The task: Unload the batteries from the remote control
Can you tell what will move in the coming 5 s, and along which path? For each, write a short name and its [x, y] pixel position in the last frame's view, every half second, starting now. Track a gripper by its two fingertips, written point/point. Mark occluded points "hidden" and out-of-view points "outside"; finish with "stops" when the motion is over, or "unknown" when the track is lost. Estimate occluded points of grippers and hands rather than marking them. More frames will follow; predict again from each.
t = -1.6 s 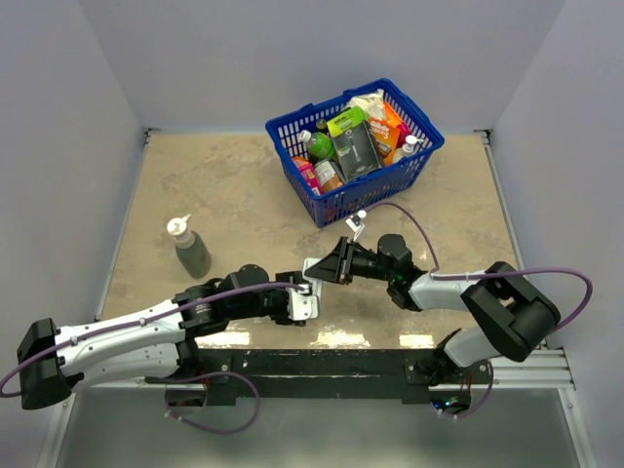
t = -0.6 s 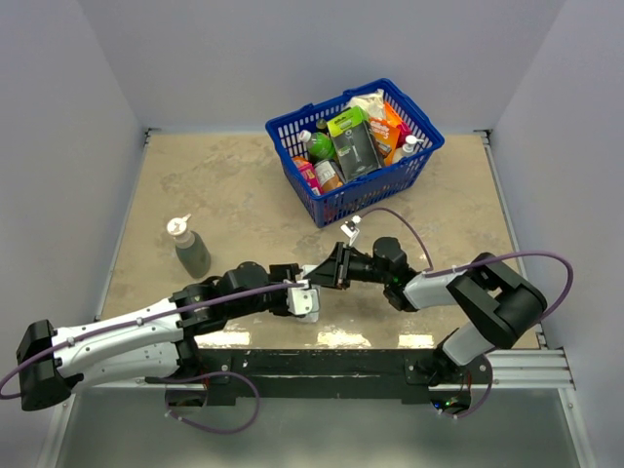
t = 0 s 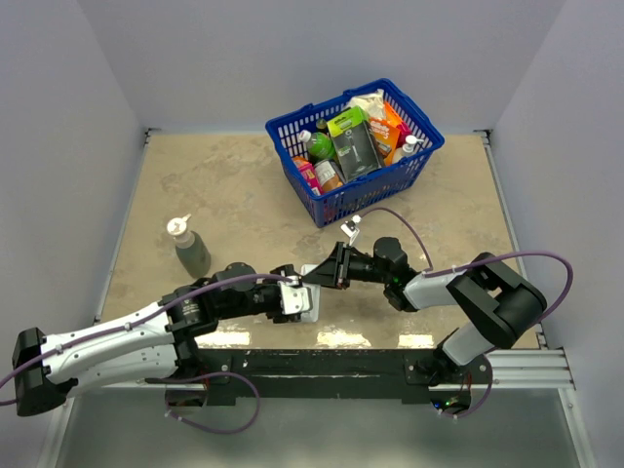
robot's left gripper: [306, 279]/[310, 304] [307, 287]/[310, 313] [308, 289]/[310, 314] [308, 285]/[310, 310] [307, 284]/[310, 309] [307, 281]/[309, 306] [305, 280]/[308, 304] [304, 278]/[307, 303] [301, 276]/[305, 301] [299, 274]/[303, 298] [295, 270]/[300, 294]

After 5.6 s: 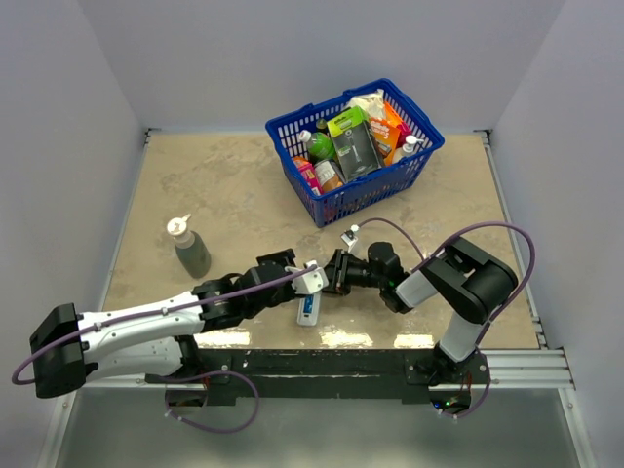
white remote control: [309, 300] [317, 294] [324, 294] [325, 295] [319, 294] stops
robot's left gripper: [283, 254]/[292, 276] [280, 248]/[295, 274] [266, 231]/[292, 265] [251, 226]/[283, 254] [241, 227]/[276, 251] [235, 225]/[271, 247] [237, 226]/[272, 247] [235, 226]/[270, 247] [236, 227]/[270, 247] stops
robot's right gripper: [305, 284]/[307, 286] [310, 276]/[314, 277] [319, 285]/[323, 285] [320, 281]/[325, 281] [308, 279]/[312, 280] [310, 270]/[323, 274] [342, 253]/[357, 264] [424, 241]/[430, 255] [478, 270]/[479, 286] [490, 286]/[490, 305] [490, 292]/[490, 312]

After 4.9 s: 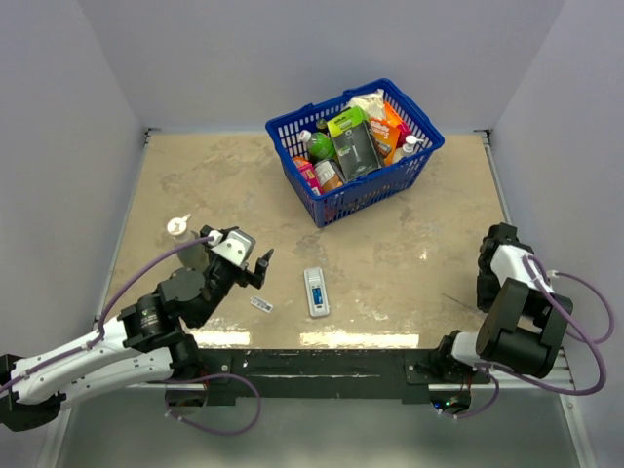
thin clear-handled screwdriver: [467, 306] [467, 306] [465, 305] [465, 302] [468, 290] [434, 248] [394, 251] [358, 254] [346, 258] [346, 263] [344, 266]
robot's left gripper: [240, 227]/[273, 248] [241, 228]/[273, 248] [241, 228]/[273, 248] [241, 228]/[273, 248] [241, 228]/[272, 248] [249, 231]/[280, 250] [292, 236]/[315, 256] [326, 243]/[342, 261] [347, 249]/[356, 265] [350, 257]/[357, 272] [352, 263]/[355, 272]
robot's right gripper: [490, 292]/[489, 312] [488, 295]/[488, 315] [487, 300]/[486, 316] [489, 304]/[489, 309] [492, 294]/[493, 297] [455, 232]/[456, 235] [365, 221]/[366, 221] [350, 229]/[351, 228] [355, 231]/[355, 230] [357, 239]/[357, 237] [351, 245]/[350, 243]

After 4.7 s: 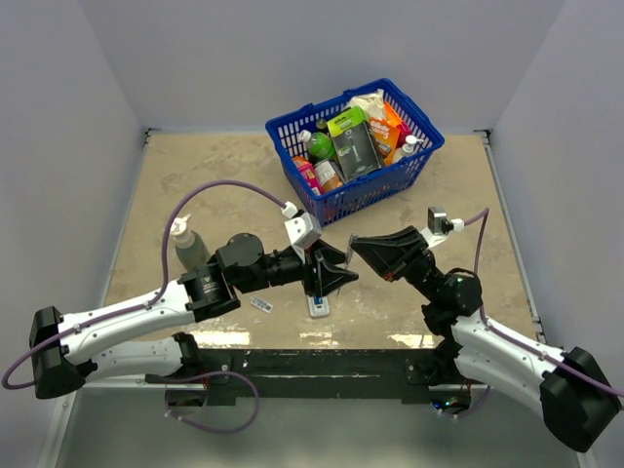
thin clear-handled screwdriver: [345, 264] [344, 267] [342, 269] [340, 269] [330, 264] [316, 257] [313, 257] [312, 260] [317, 264] [328, 270] [337, 275]
robot's left gripper: [351, 258]/[358, 274] [352, 263]/[355, 273] [349, 261]/[354, 275] [348, 263]/[351, 273] [346, 268]/[346, 269] [320, 257]/[321, 258] [315, 255]/[317, 257] [315, 256]/[316, 258] [306, 249]/[321, 265] [285, 240]/[309, 252] [287, 250]/[311, 260]
robot's right gripper: [353, 241]/[352, 239] [350, 245]/[350, 242] [344, 244]/[343, 243] [344, 244]/[343, 243] [346, 247]/[345, 243] [332, 208]/[346, 202] [319, 233]/[332, 229] [314, 238]/[319, 236] [331, 244]/[333, 243] [342, 263]/[344, 261] [338, 268]/[340, 265]

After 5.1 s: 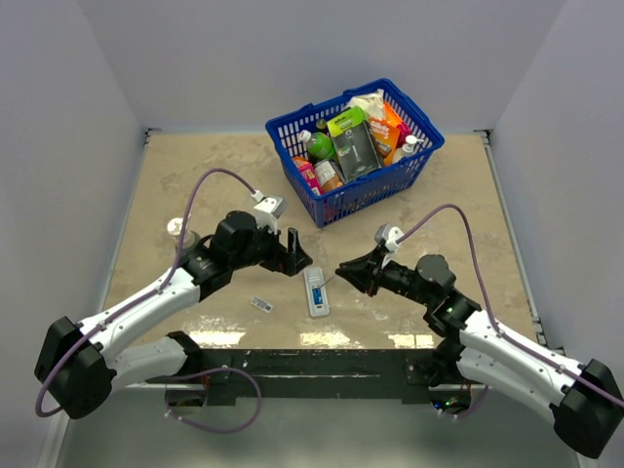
thin clear-handled screwdriver: [337, 275] [337, 279] [337, 282] [333, 282] [329, 283] [327, 283] [324, 284] [334, 285] [342, 288] [337, 283] [332, 278]
robot's left gripper: [287, 250]/[311, 259] [287, 254]/[311, 263] [286, 258]/[310, 267] [287, 262]/[310, 269] [293, 273]/[311, 277] [300, 279]/[309, 280] [301, 284]/[309, 285] stops
robot's right gripper: [337, 269]/[339, 266] [336, 274]/[339, 271] [336, 275]/[338, 272] [329, 276]/[332, 273] [321, 282]/[323, 279] [321, 283]/[323, 279] [312, 289]/[314, 285] [329, 285]/[331, 282] [340, 283]/[342, 281] [334, 279]/[337, 277] [327, 273]/[330, 271]

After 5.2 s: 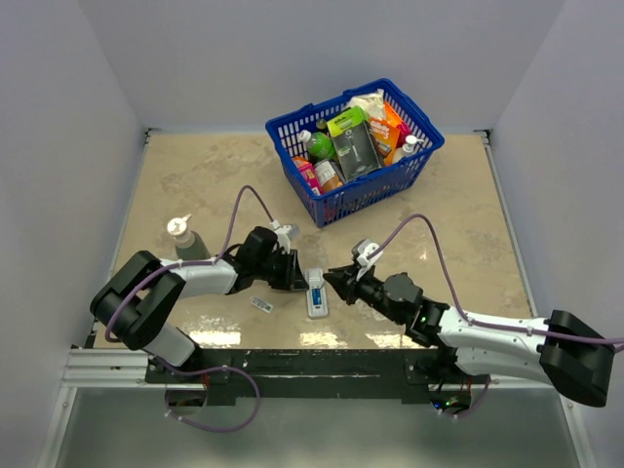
thin clear-handled screwdriver: [331, 277] [329, 278] [329, 278] [322, 276] [334, 278] [335, 277] [311, 272] [318, 277] [324, 280] [324, 277] [316, 275]
robot's right gripper: [324, 274]/[327, 271] [320, 276]/[322, 273] [326, 277]/[329, 275] [311, 272]/[314, 269] [328, 274]/[331, 271] [330, 273]/[333, 271] [301, 268]/[304, 265] [311, 276]/[313, 273] [318, 280]/[321, 276] [315, 276]/[319, 273] [309, 275]/[312, 271]

